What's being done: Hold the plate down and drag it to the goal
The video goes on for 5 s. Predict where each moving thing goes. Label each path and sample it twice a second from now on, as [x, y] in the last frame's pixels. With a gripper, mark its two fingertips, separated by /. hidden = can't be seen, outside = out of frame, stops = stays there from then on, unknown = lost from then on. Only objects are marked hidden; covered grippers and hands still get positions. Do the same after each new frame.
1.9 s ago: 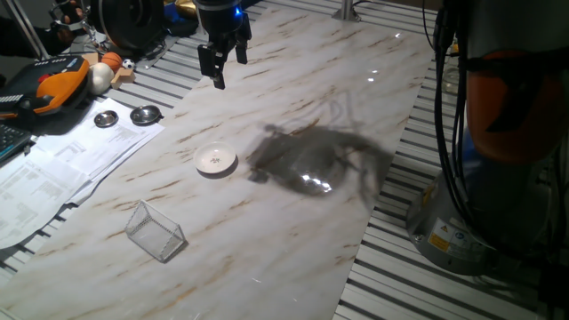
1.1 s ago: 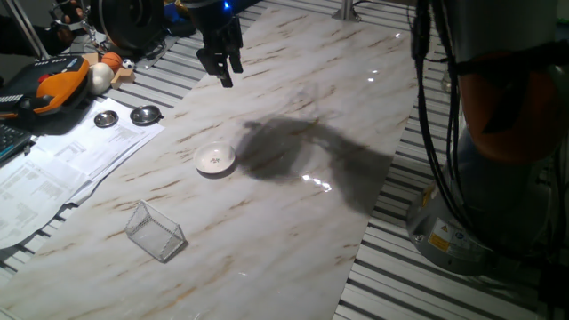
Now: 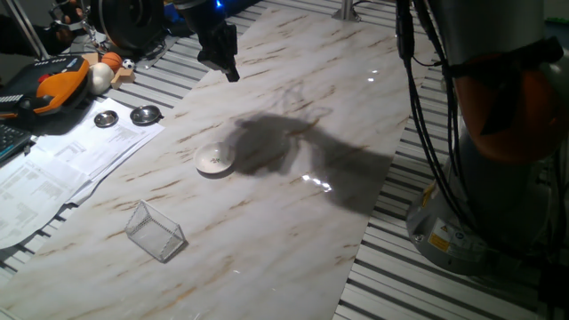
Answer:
gripper: [233, 80]/[233, 80] [233, 80]/[233, 80] [233, 80]/[233, 80] [233, 79]/[233, 79] [224, 87]/[224, 87] [222, 102]/[222, 102] [223, 126]/[223, 126] [220, 152]/[220, 152] [214, 161]/[214, 161] [210, 165]/[210, 165] [207, 169]/[207, 169]

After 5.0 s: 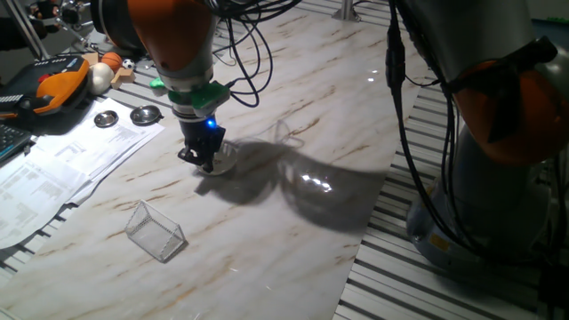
small white plate: [216, 158] [216, 161] [213, 166] [212, 168] [212, 168] [212, 168] [210, 171] [209, 173] stops
gripper: [207, 169]/[207, 169] [205, 172]/[205, 172] [202, 177]/[202, 177] [198, 181]/[198, 181] [198, 175]/[198, 175] [202, 175]/[202, 175] [200, 180]/[200, 180] [199, 183]/[199, 183] [197, 185]/[197, 185] [196, 186]/[196, 186] [199, 182]/[199, 182]

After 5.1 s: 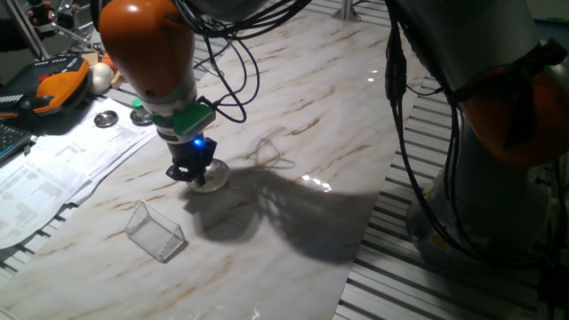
small white plate: [208, 175] [208, 175] [207, 176] [207, 178] [206, 181] [204, 185] stops
gripper: [199, 182]/[199, 182] [200, 184]/[200, 184] [199, 187]/[199, 187] [199, 188]/[199, 188] [197, 191]/[197, 191] stops

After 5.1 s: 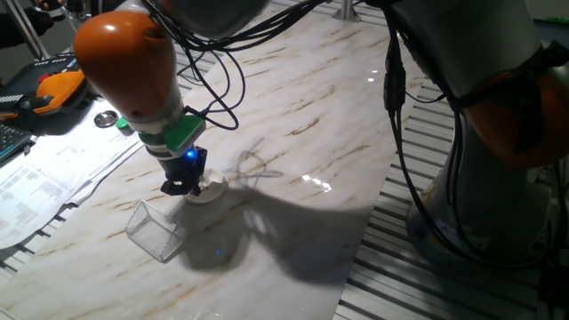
small white plate: [204, 186] [203, 187] [201, 189] [197, 192] [192, 196] [190, 199] [190, 201] stops
gripper: [194, 193]/[194, 193] [193, 197]/[193, 197] [192, 198]/[192, 198] [188, 201]/[188, 201] [184, 206]/[184, 206] [181, 211]/[181, 211] [178, 211]/[178, 211] [188, 194]/[188, 194] [201, 177]/[201, 177] [203, 175]/[203, 175] [202, 182]/[202, 182]

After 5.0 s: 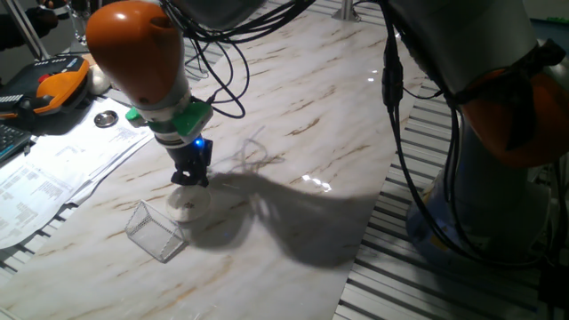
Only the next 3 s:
small white plate: [188, 204] [183, 208] [175, 215] [165, 223] [161, 227] stops
gripper: [202, 183]/[202, 183] [198, 191]/[198, 191] [191, 197]/[191, 197] [187, 203]/[187, 203] [183, 207]/[183, 207] [183, 202]/[183, 202] [195, 177]/[195, 177]

